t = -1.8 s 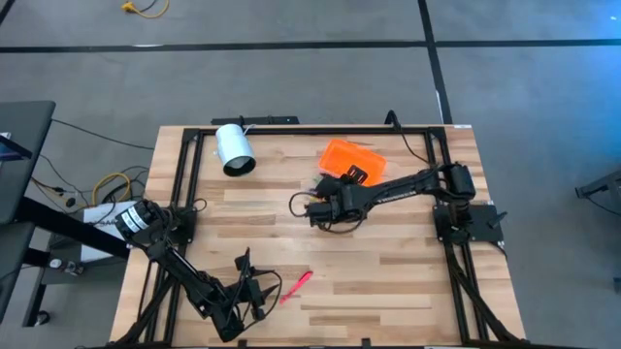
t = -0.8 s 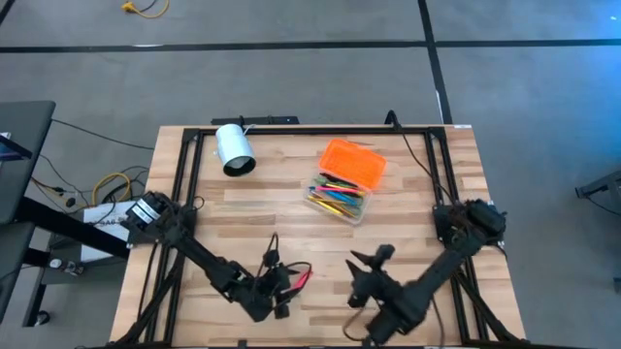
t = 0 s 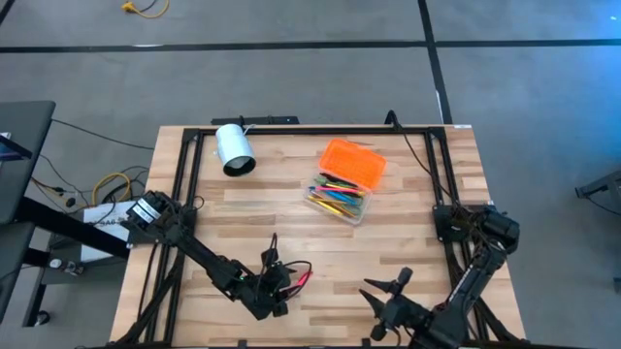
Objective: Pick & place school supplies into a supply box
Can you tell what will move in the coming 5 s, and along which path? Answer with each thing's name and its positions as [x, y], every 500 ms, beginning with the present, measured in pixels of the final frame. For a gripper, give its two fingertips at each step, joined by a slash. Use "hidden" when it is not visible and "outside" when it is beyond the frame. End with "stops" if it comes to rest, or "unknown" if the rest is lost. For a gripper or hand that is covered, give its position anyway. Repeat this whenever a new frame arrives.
pink pen: [296, 287] [296, 287] [296, 283] [300, 275] [304, 268] [316, 250] [328, 228] [331, 209] [335, 191] [330, 183] [321, 188]
robot's left gripper: [297, 272]/[300, 285] [298, 278]/[300, 291] [294, 275]/[297, 287] [292, 278]/[293, 281] [301, 271]/[301, 272] [317, 255]/[318, 257] [327, 212]/[327, 213] [335, 187]/[335, 189] [329, 183]/[329, 189] [325, 180]/[325, 190] [306, 176]/[305, 187]
robot's right gripper: [360, 289]/[364, 279] [356, 285]/[361, 276] [354, 286]/[359, 277] [355, 287]/[359, 278] [354, 288]/[359, 279] [355, 289]/[359, 280] [356, 279]/[359, 271] [361, 273]/[365, 265] [358, 263]/[362, 255] [358, 221]/[363, 216] [352, 200]/[356, 196]

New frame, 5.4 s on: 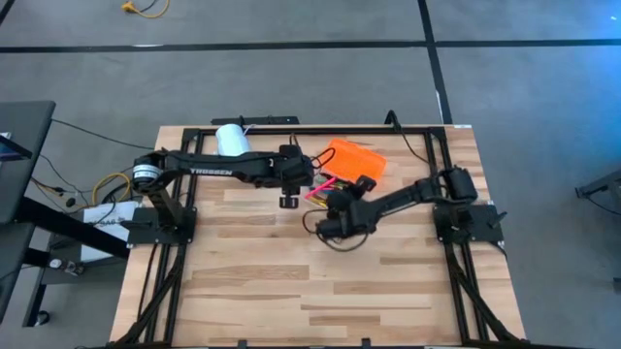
pink pen: [321, 188] [321, 188] [321, 188] [321, 188] [321, 188] [321, 188] [320, 188] [319, 188] [319, 191] [320, 197] [318, 206]
supply box with orange lid: [345, 180] [345, 180] [345, 180] [345, 180] [345, 180] [345, 180] [344, 180] [344, 181] [344, 185] [344, 193] [343, 207]
robot's left gripper: [300, 172]/[300, 182] [296, 169]/[296, 179] [296, 168]/[295, 178] [298, 170]/[297, 179] [310, 174]/[307, 184] [309, 176]/[308, 185] [299, 177]/[299, 186] [299, 182]/[298, 190] [301, 185]/[300, 194] [302, 200]/[300, 209] [299, 209]/[297, 217]
robot's right gripper: [345, 186]/[349, 182] [333, 192]/[336, 186] [349, 191]/[350, 185] [354, 187]/[356, 182] [357, 177]/[359, 172] [358, 172]/[361, 167] [355, 177]/[357, 173] [351, 179]/[353, 175] [347, 183]/[349, 177] [343, 188]/[345, 183] [342, 207]/[344, 202]

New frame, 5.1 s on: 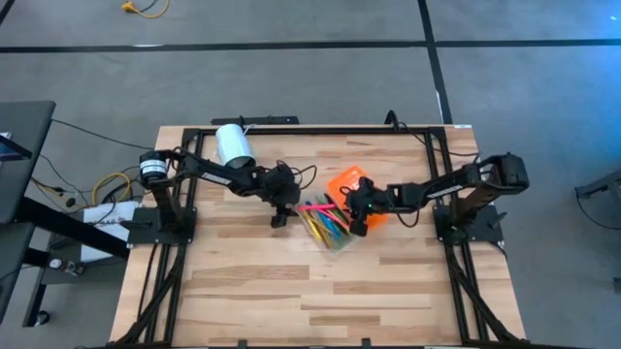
supply box with orange lid: [343, 209] [342, 218] [341, 226] [341, 235] stops
robot's left gripper: [298, 209]/[297, 217] [298, 209]/[297, 217] [295, 214]/[294, 223] [292, 221]/[290, 229] [289, 227]/[288, 236] [295, 233]/[294, 243] stops
robot's right gripper: [342, 211]/[343, 206] [342, 227]/[343, 221] [339, 231]/[340, 225] [368, 232]/[369, 226] [390, 235]/[392, 229] [396, 237]/[398, 232] [391, 236]/[393, 230] [383, 236]/[384, 230] [378, 235]/[380, 229] [375, 234]/[376, 228] [373, 232]/[374, 226]

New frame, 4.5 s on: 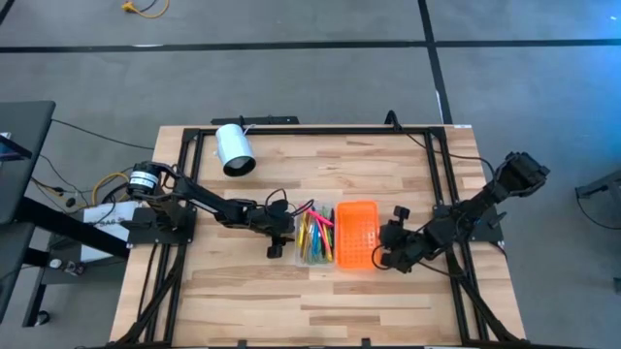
supply box with orange lid: [338, 235] [337, 234] [332, 232] [323, 231] [320, 231] [317, 232] [314, 233] [316, 233] [319, 233] stops
robot's left gripper: [297, 232]/[296, 241] [297, 232]/[296, 241] [297, 232]/[296, 241] [297, 231]/[296, 241] [290, 225]/[291, 234] [287, 226]/[288, 235] [291, 226]/[292, 235] [294, 226]/[295, 235] [299, 224]/[300, 234] [291, 223]/[292, 233] [295, 215]/[295, 226]
robot's right gripper: [375, 234]/[376, 228] [373, 232]/[374, 226] [359, 227]/[361, 221] [338, 221]/[339, 215] [327, 225]/[327, 219] [315, 226]/[315, 220] [312, 229]/[313, 223] [313, 229]/[313, 223] [324, 230]/[324, 223] [346, 225]/[346, 218] [366, 212]/[367, 205]

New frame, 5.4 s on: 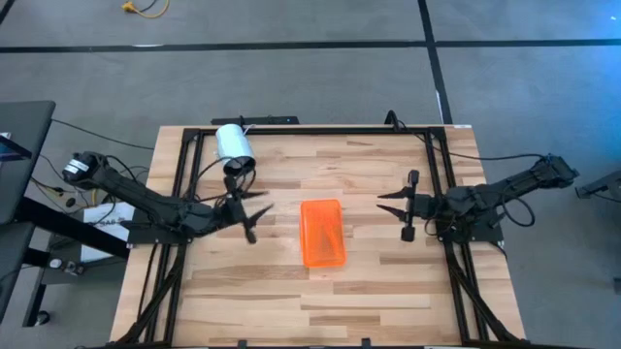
robot's left gripper: [270, 191]/[274, 202] [267, 191]/[268, 203] [252, 191]/[254, 203] [237, 193]/[239, 204] [236, 198]/[237, 210] [242, 193]/[243, 205] stops
robot's right gripper: [376, 205]/[377, 197] [381, 202]/[382, 195] [385, 196]/[386, 189] [391, 200]/[391, 193] [389, 196]/[389, 190] [389, 191]/[390, 185] [387, 197]/[388, 190] stops

